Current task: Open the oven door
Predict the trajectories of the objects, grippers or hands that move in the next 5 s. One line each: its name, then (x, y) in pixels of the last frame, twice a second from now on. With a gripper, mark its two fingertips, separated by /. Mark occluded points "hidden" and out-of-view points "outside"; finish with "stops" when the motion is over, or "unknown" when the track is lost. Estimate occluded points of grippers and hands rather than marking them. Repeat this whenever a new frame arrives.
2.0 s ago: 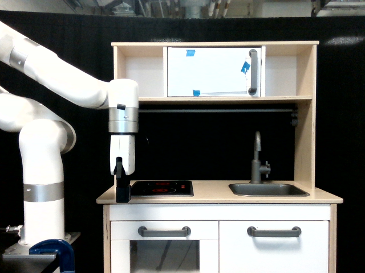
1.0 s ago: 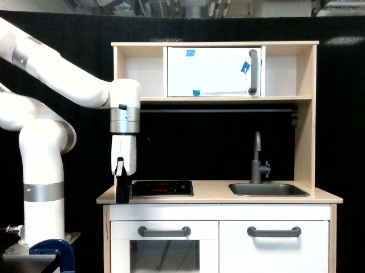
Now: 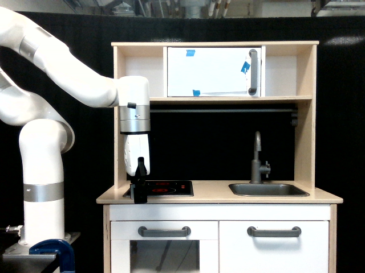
gripper: (136, 191)/(143, 198) (158, 181)/(174, 188) (177, 173)/(202, 179) (189, 167)/(219, 173) (195, 163)/(225, 168) (199, 151)/(229, 155) (204, 132)/(235, 134) (207, 125)/(238, 127) (207, 130)/(238, 131) (207, 135)/(238, 137) (216, 116)/(246, 117)

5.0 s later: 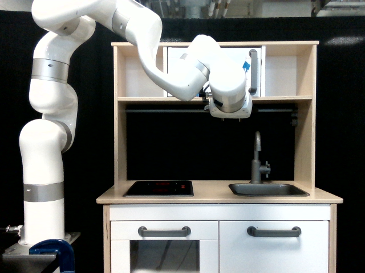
gripper: (216, 116)/(246, 117) (225, 92)/(255, 92) (232, 75)/(261, 75) (235, 68)/(263, 68) (234, 61)/(262, 61) (239, 59)/(266, 59) (241, 65)/(268, 65) (241, 72)/(268, 72) (241, 73)/(267, 72) (250, 74)/(257, 74) (253, 75)/(253, 75)

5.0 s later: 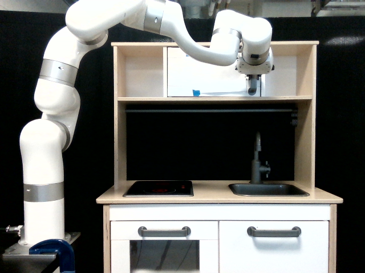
gripper: (253, 75)/(253, 75) (252, 74)/(252, 74) (251, 74)/(251, 74) (251, 73)/(251, 73) (250, 73)/(250, 73) (249, 73)/(249, 73) (247, 73)/(247, 73) (247, 73)/(247, 73) (248, 72)/(248, 72) (247, 73)/(247, 73) (244, 72)/(244, 72)

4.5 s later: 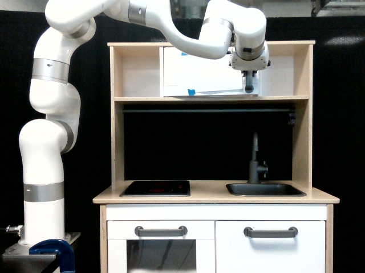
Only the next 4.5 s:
gripper: (247, 73)/(247, 73) (244, 72)/(244, 72) (244, 72)/(244, 72) (244, 73)/(244, 73) (243, 72)/(243, 72) (232, 70)/(252, 70) (231, 72)/(259, 71) (231, 73)/(259, 73) (220, 85)/(250, 85) (208, 96)/(239, 96)

